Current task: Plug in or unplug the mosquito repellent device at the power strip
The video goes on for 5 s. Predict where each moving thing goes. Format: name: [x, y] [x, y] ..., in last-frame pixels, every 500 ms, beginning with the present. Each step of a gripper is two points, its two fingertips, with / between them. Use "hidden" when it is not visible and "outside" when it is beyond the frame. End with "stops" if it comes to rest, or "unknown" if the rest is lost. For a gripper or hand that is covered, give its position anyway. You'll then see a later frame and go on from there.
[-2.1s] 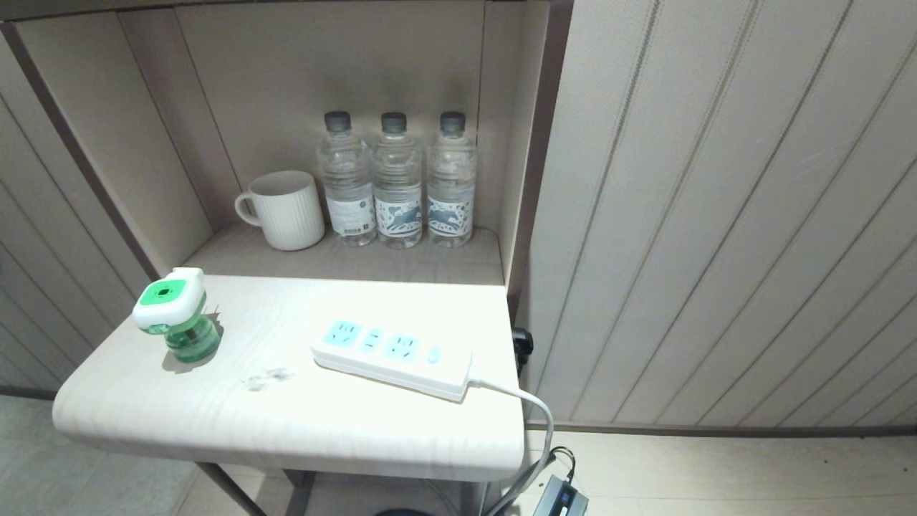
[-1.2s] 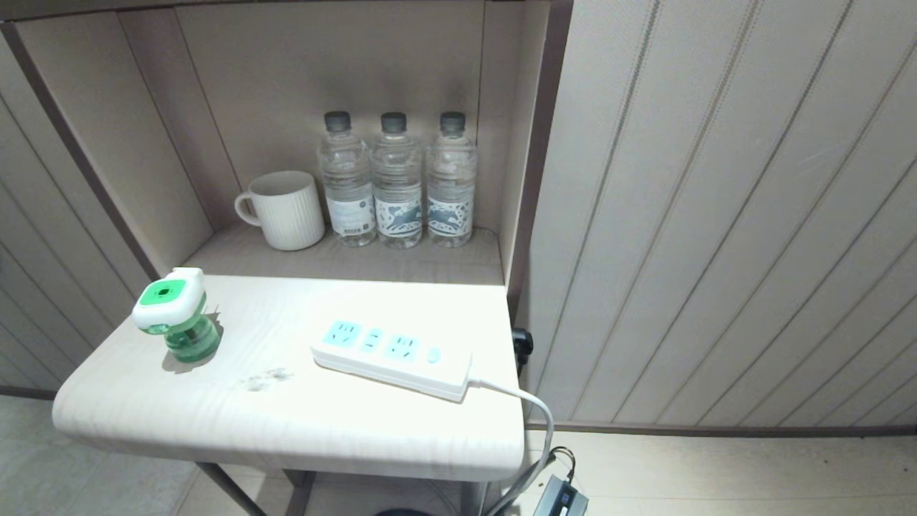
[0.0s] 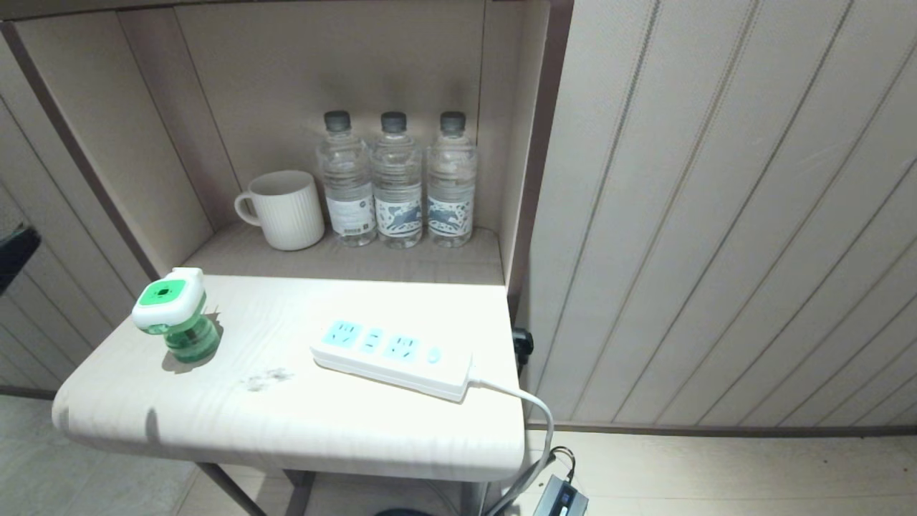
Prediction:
black robot gripper: [0, 258]/[30, 228] [42, 273]/[109, 244] [83, 289]/[187, 260] [113, 284]/[218, 262] [127, 276]/[227, 257] [131, 269]/[229, 251] [133, 262]/[231, 245] [130, 261]/[229, 244] [128, 261]/[227, 245] [143, 255]/[211, 246] [161, 243]/[182, 242]

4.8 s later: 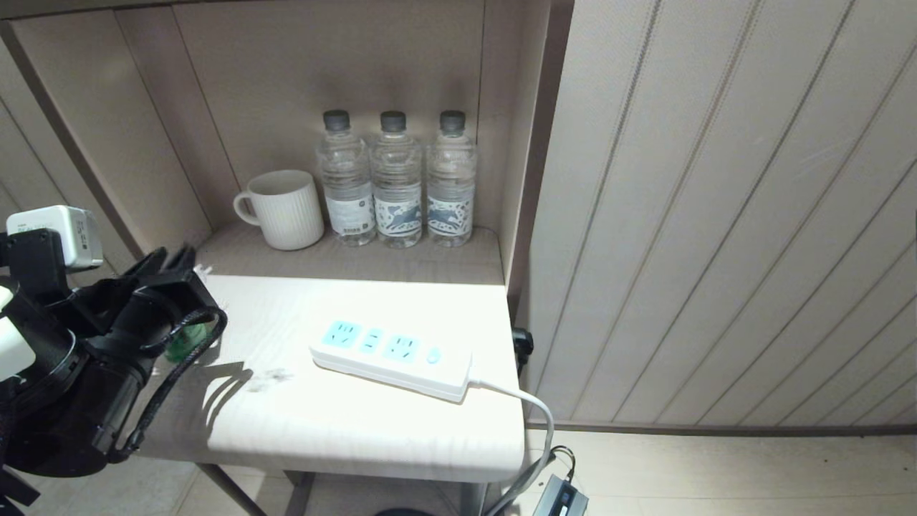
green and white mosquito repellent device: [172, 314] [159, 320] [152, 324] stops
black robot gripper: [163, 248]/[191, 247] [157, 235]/[170, 236] [132, 218]/[143, 220] [88, 213]/[146, 210] [36, 195]/[121, 187] [0, 173]/[83, 163] outside outside [83, 321]/[108, 378] [129, 310]/[154, 366] [165, 294]/[191, 345]

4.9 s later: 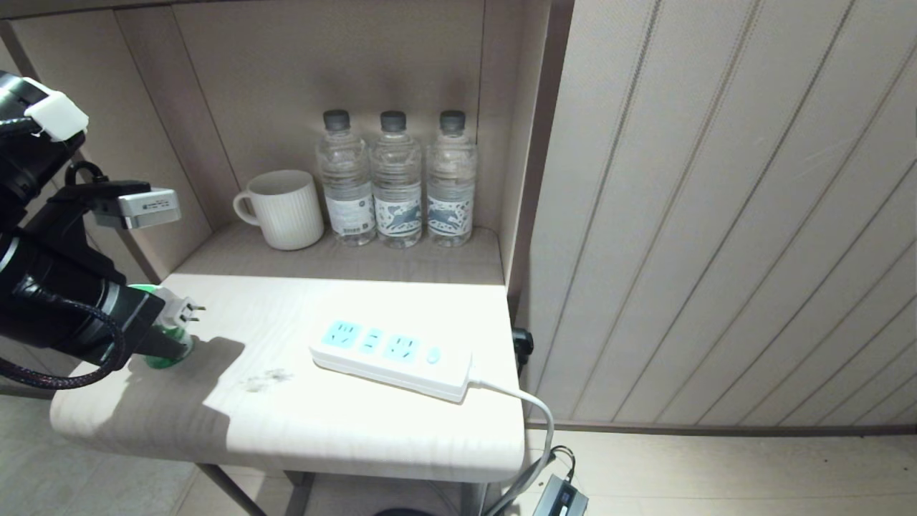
green and white mosquito repellent device: [150, 324] [150, 324] [155, 321] [161, 316] [164, 313] stops
black robot gripper: [162, 297]/[188, 350] [175, 288]/[198, 333] [187, 277]/[208, 314] [198, 265]/[218, 296] [205, 255]/[227, 284] [209, 247]/[231, 274] [202, 237]/[223, 263] [192, 226]/[214, 251] [110, 217]/[139, 227] [28, 208]/[64, 204] [15, 216]/[69, 209]

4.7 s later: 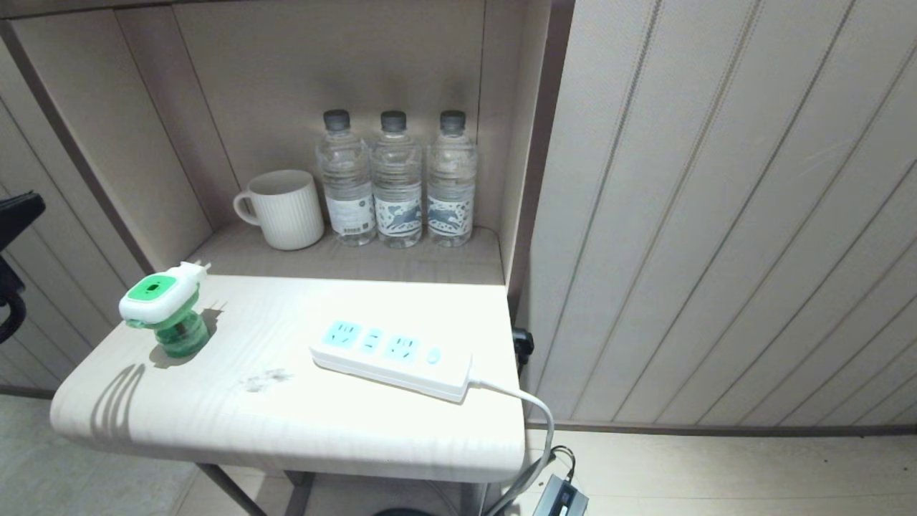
black robot gripper: [0, 205]/[39, 196] [23, 221]/[85, 216] [46, 237]/[131, 235] [69, 250]/[169, 250] [91, 255]/[192, 255] [112, 257]/[208, 257] [128, 257]/[219, 257] [136, 259]/[225, 259] stops

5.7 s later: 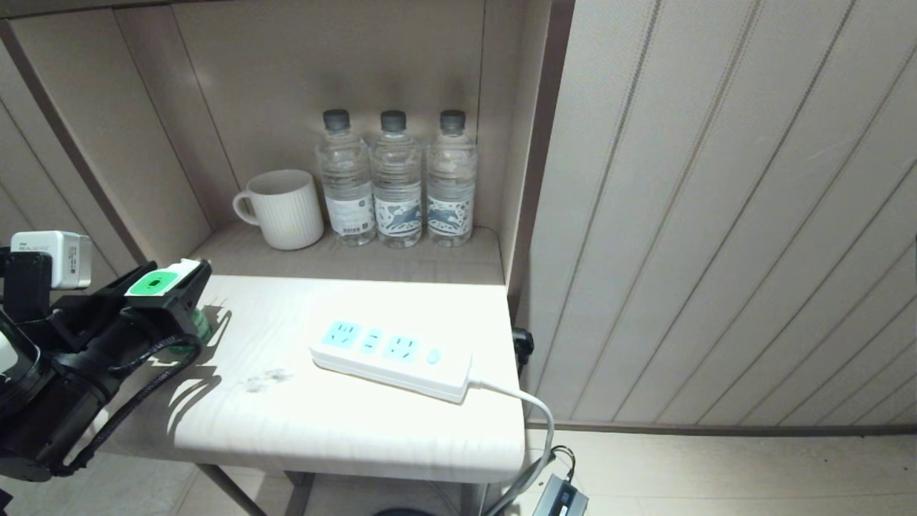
green and white mosquito repellent device: [169, 305] [162, 296] [128, 267] [105, 224] [179, 294] [263, 327] [274, 331] [279, 346] [286, 363] [301, 388] [327, 396]
black robot gripper: [153, 262]/[206, 261] [146, 253]/[201, 252] [110, 220]/[166, 218] [119, 160]/[154, 162] [234, 234]/[259, 252] [307, 279]/[334, 294] [314, 287]/[341, 301] [318, 305]/[346, 318] [323, 325]/[351, 336] [330, 355]/[361, 365] [344, 374]/[374, 382]

